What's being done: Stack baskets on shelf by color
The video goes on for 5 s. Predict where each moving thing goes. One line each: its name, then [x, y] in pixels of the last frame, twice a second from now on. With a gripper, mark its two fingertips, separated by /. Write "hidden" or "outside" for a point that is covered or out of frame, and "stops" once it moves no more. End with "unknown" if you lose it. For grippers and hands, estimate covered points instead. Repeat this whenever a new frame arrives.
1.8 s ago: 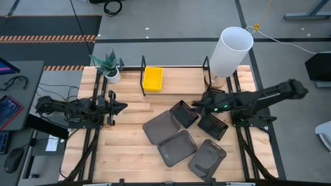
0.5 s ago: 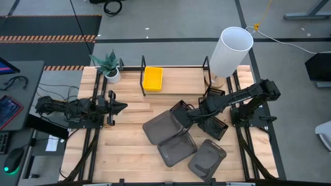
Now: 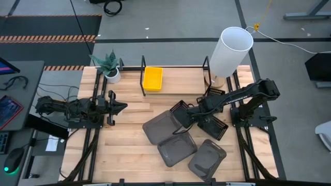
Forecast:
black mesh basket: [213, 127] [215, 128] [217, 130] [217, 131] [217, 131] [215, 133] [209, 130] [198, 122] [187, 114] stops
translucent gray basket: [207, 160] [207, 160] [207, 160] [207, 160] [207, 160] [205, 163] stops
robot's right gripper: [204, 118]/[203, 113] [205, 119]/[203, 114] [207, 118]/[205, 113] [209, 123]/[207, 118] [209, 125]/[207, 122] [208, 124]/[208, 124] [207, 120]/[207, 120] [195, 107]/[194, 107] [187, 99]/[187, 99] [188, 102]/[188, 102] [193, 104]/[193, 104]

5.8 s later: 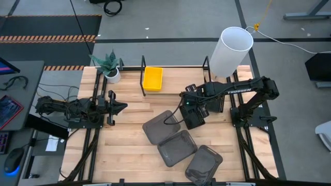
black mesh basket: [215, 100] [215, 100] [215, 100] [215, 100] [215, 101] [206, 106] [197, 111] [195, 110] [194, 109] stops
robot's right gripper: [193, 107]/[191, 103] [208, 113]/[208, 109] [214, 114]/[215, 109] [214, 113]/[215, 108] [214, 116]/[215, 113] [219, 118]/[219, 118] [204, 123]/[204, 122] [202, 123]/[202, 123] [199, 121]/[199, 121] [197, 123]/[197, 122] [200, 119]/[200, 118]

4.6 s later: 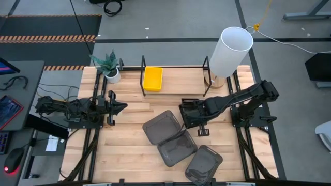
black mesh basket: [191, 115] [193, 111] [195, 107] [195, 107] [194, 105] [187, 96] [192, 83] [196, 78] stops
black mesh basket: [191, 115] [193, 111] [195, 107] [195, 107] [194, 105] [187, 96] [192, 84] [196, 78] stops
black mesh basket: [191, 111] [193, 108] [195, 106] [195, 106] [194, 105] [187, 95] [192, 83] [196, 77] stops
robot's right gripper: [198, 123]/[198, 122] [200, 116]/[200, 116] [197, 118]/[198, 114] [194, 121]/[195, 116] [197, 122]/[197, 121] [189, 113]/[189, 112] [193, 97]/[193, 96] [195, 90]/[195, 90] [197, 92]/[198, 88] [194, 118]/[196, 113] [199, 138]/[201, 133]

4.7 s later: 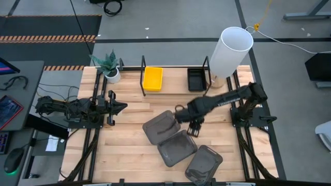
translucent gray basket: [204, 165] [204, 165] [204, 165] [204, 165] [205, 163] [200, 156] [194, 149] [188, 142] stops
translucent gray basket: [177, 148] [177, 148] [177, 148] [177, 148] [177, 147] [180, 146] [183, 144] [187, 143] stops
robot's right gripper: [196, 128]/[198, 123] [203, 144]/[206, 140] [207, 152]/[210, 148] [209, 152]/[211, 150] [213, 148]/[214, 148] [194, 141]/[194, 141] [190, 138]/[190, 138] [198, 130]/[199, 129] [197, 132]/[202, 129] [176, 114]/[181, 110] [168, 119]/[173, 114]

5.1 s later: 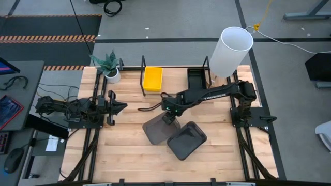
translucent gray basket: [161, 127] [161, 127] [161, 127] [161, 127] [162, 127] [163, 127] [163, 126] [173, 130] [182, 133] [190, 137] [189, 139]
robot's right gripper: [169, 119]/[174, 115] [173, 117]/[179, 112] [174, 119]/[179, 114] [172, 121]/[177, 117] [171, 123]/[176, 119] [174, 118]/[175, 117] [172, 116]/[172, 116] [176, 113]/[176, 113] [195, 118]/[195, 118] [200, 126]/[200, 126] [198, 129]/[198, 129]

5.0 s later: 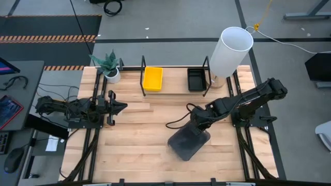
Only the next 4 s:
translucent gray basket: [188, 141] [191, 137] [189, 135] [187, 132] [185, 130] [181, 129] [178, 128] stops
translucent gray basket: [188, 142] [191, 137] [189, 135] [187, 133] [185, 130] [181, 130] [178, 129] stops
translucent gray basket: [189, 139] [191, 136] [189, 134] [187, 132] [185, 129] [181, 129] [178, 128] stops
robot's right gripper: [198, 129]/[198, 129] [195, 121]/[196, 120] [179, 117]/[182, 114] [178, 113]/[180, 110] [177, 142]/[178, 138] [186, 129]/[188, 126] [169, 119]/[170, 115] [166, 124]/[167, 120] [168, 129]/[169, 125]

